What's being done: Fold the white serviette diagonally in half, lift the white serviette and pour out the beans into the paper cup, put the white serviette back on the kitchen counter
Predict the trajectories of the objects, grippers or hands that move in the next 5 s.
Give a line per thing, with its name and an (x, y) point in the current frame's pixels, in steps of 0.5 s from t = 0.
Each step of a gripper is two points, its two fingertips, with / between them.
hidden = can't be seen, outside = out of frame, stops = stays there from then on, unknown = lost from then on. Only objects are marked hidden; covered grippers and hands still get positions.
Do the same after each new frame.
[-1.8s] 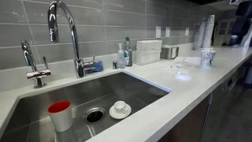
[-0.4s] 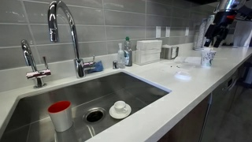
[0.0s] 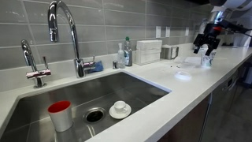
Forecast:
white serviette: (176, 68) (176, 68) (176, 68) (176, 68) (176, 68) (176, 68) (176, 68) (177, 67) (176, 65) (175, 63) (172, 63)
white plastic cup lid: (183, 76) (183, 76) (183, 76) (183, 76) (183, 76) (183, 76) (184, 76) (186, 75) (187, 74) stops
gripper: (207, 56)/(196, 54) (203, 59)/(192, 56) (204, 61)/(193, 59) (203, 63)/(191, 61) (200, 66)/(188, 65) (197, 67)/(188, 67) (193, 67)/(191, 67) (194, 63)/(194, 63) (193, 56)/(193, 56) (185, 54)/(185, 55) (178, 57)/(178, 57)

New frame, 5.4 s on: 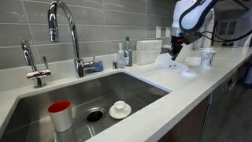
white serviette: (169, 63) (168, 63) (168, 64) (166, 64) (161, 67) (160, 68) (160, 69) (164, 69) (176, 68) (183, 67) (188, 66)
small dark beans: (172, 66) (172, 66) (171, 66) (170, 66) (165, 67) hidden hidden (167, 67) hidden hidden hidden
white plastic cup lid: (188, 73) (188, 73) (188, 73) (188, 73) (184, 73) (182, 73) stops
gripper: (174, 60)/(174, 60) (170, 62)/(170, 62) (169, 61)/(169, 61) (166, 62)/(166, 62) (158, 65)/(158, 65) (152, 68)/(152, 68) (150, 69)/(150, 69) (154, 70)/(154, 70) (167, 69)/(167, 69) (177, 68)/(177, 68) (181, 67)/(180, 67)

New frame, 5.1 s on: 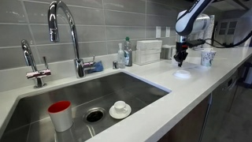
white serviette: (188, 66) (185, 67) (182, 67) (181, 67) (181, 67) (181, 67) (180, 68) (180, 68) (180, 67) (182, 64) (187, 62)
gripper: (180, 67)/(180, 67) (176, 64)/(176, 64) (171, 64)/(168, 65) (170, 63)/(162, 64) (168, 66)/(161, 66) (168, 66)/(161, 67) (168, 67)/(162, 67) (166, 67)/(166, 67) (167, 65)/(167, 66) (171, 59)/(171, 59) (180, 54)/(180, 54)

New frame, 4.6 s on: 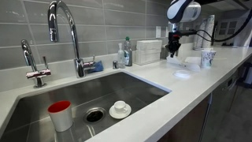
white serviette: (183, 64) (187, 62) (186, 59) (192, 52) (198, 45) (206, 39) (209, 35) (207, 37) (206, 37) stops
gripper: (173, 58)/(173, 58) (182, 54)/(182, 54) (187, 48)/(187, 48) (192, 41)/(192, 41) (199, 34)/(198, 34) (209, 26)/(209, 26) (210, 22)/(210, 22) (208, 24)/(207, 24) stops

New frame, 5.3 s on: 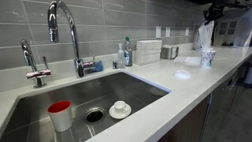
white serviette: (205, 37) (206, 37) (205, 37) (206, 34) (205, 32) (208, 29) (208, 26) (209, 24) (208, 22) (207, 19) (205, 15)
gripper: (206, 26)/(206, 26) (206, 26)/(206, 26) (207, 25)/(206, 25) (207, 22)/(207, 22) (207, 20)/(207, 20) (210, 18)/(210, 18) (210, 14)/(210, 14) (212, 12)/(212, 12) (211, 12)/(210, 12) (212, 12)/(212, 12) (209, 7)/(209, 7)

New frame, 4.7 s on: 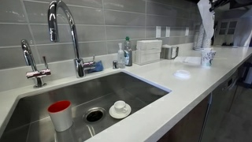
white serviette: (207, 17) (205, 13) (208, 8) (206, 8) (211, 7) (207, 13) (199, 22) (194, 26) (186, 36) (179, 50) (173, 58)
gripper: (210, 11)/(210, 11) (211, 6)/(211, 6) outside outside outside (213, 4)/(213, 4) (204, 14)/(204, 14) (198, 14)/(198, 14) (187, 25)/(187, 25) (179, 40)/(179, 40) (170, 49)/(170, 49)

